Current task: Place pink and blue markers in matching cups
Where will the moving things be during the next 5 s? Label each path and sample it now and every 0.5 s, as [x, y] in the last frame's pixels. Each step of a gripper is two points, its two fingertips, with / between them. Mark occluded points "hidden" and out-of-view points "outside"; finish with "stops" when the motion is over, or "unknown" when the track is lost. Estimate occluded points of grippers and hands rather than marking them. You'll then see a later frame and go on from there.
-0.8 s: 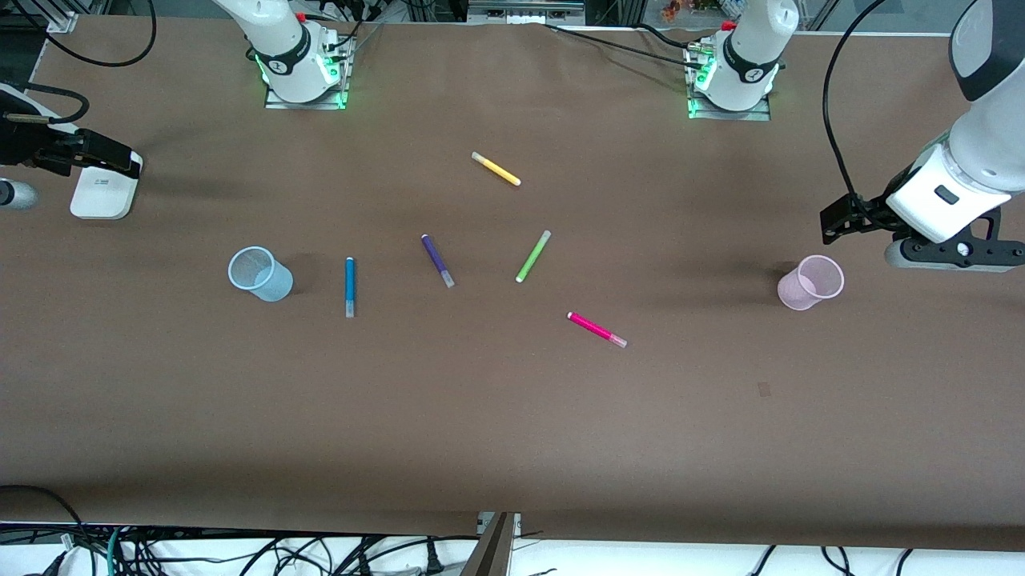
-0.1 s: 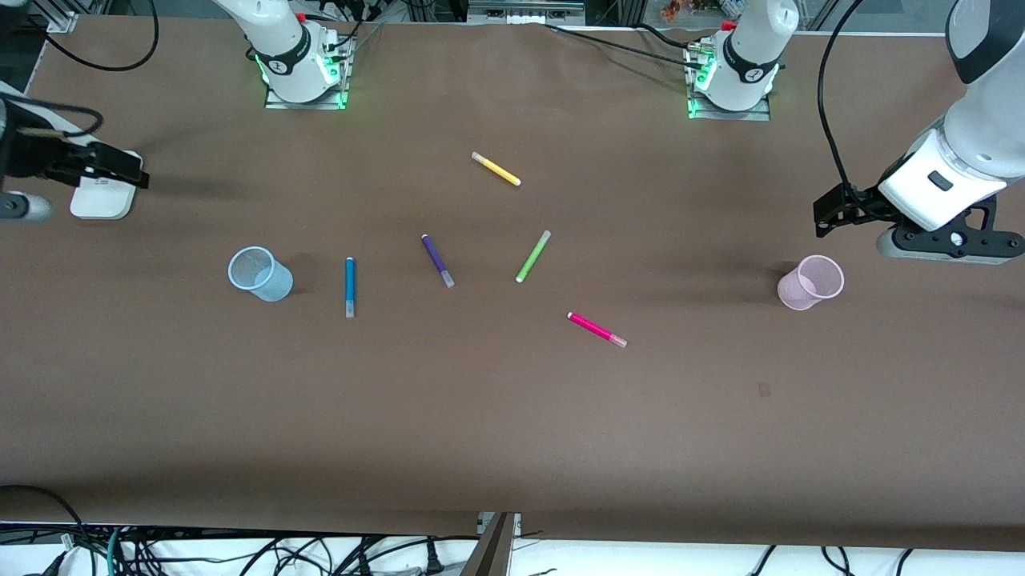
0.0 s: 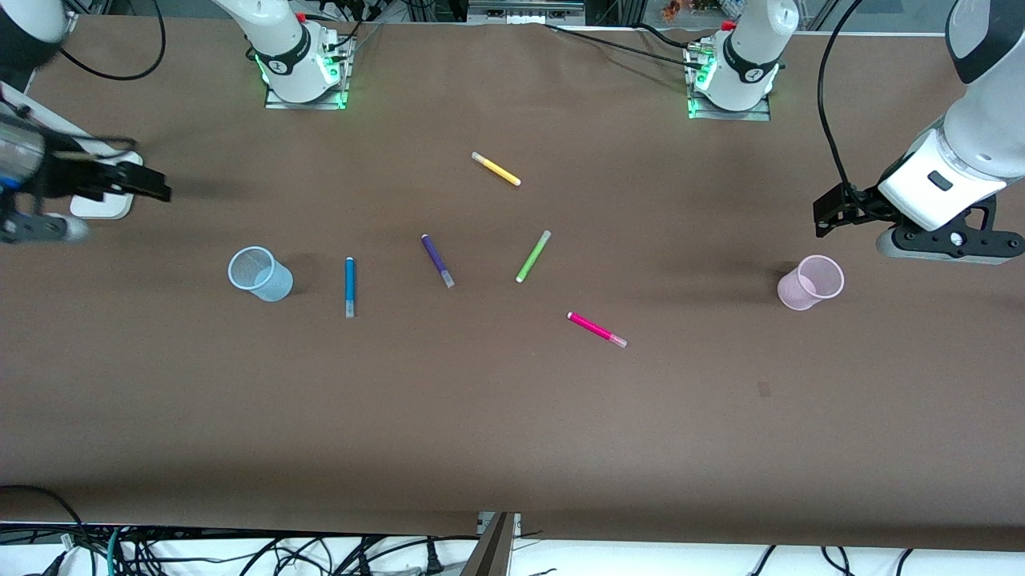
blue marker: [349, 286] [349, 286] [349, 286] [349, 286] [349, 286] [346, 291] [330, 289] [296, 276] [262, 263] [254, 263] [253, 267]
pink marker: [597, 330] [597, 330] [597, 330] [597, 330] [597, 330] [597, 330] [615, 327] [656, 321] [698, 315] hidden hidden
robot's left gripper: [819, 231]/[885, 236] [818, 231]/[883, 236] [754, 258]/[811, 267] [650, 300]/[697, 318] [612, 296]/[643, 331] [609, 312]/[621, 352] [605, 325]/[608, 351] [608, 335]/[609, 343] [704, 316]/[707, 324] [828, 259]/[832, 268] [870, 250]/[875, 258]
robot's right gripper: [107, 196]/[167, 196] [222, 274]/[275, 267] [281, 310]/[327, 302] [309, 308]/[351, 299] [326, 309]/[362, 303] [342, 310]/[349, 309] [332, 325]/[340, 322] [300, 287]/[305, 279] [274, 268]/[275, 259] stops

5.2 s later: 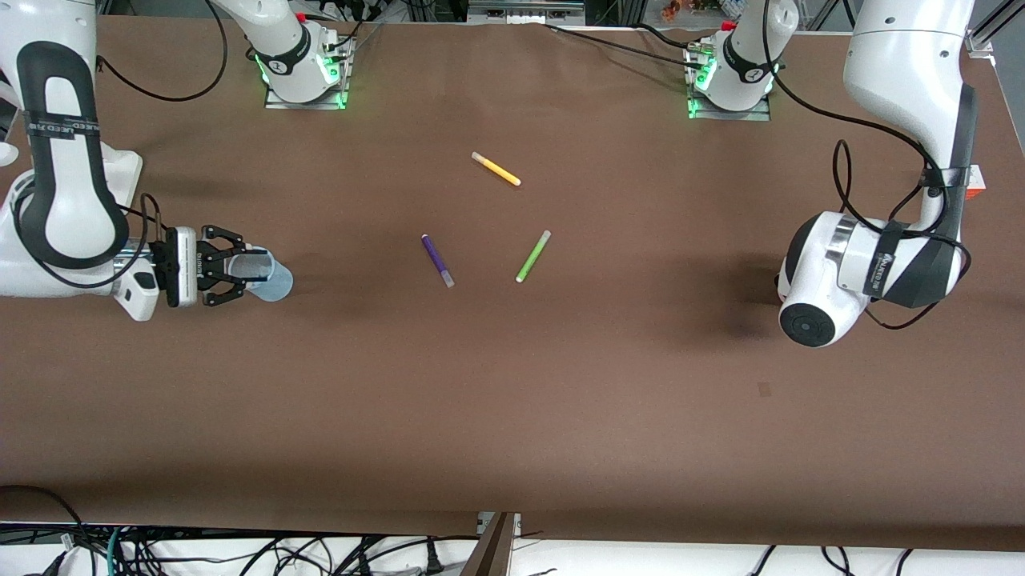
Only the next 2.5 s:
robot's left gripper: [867, 249]/[872, 257] [862, 250]/[873, 265] [848, 242]/[880, 280] [839, 244]/[893, 271] [844, 241]/[913, 253] [886, 196]/[953, 196]
robot's right gripper: [265, 277]/[265, 254] [218, 288]/[234, 244] [228, 259]/[276, 245] [174, 235]/[232, 233] [66, 162]/[135, 165] [71, 151]/[134, 155]

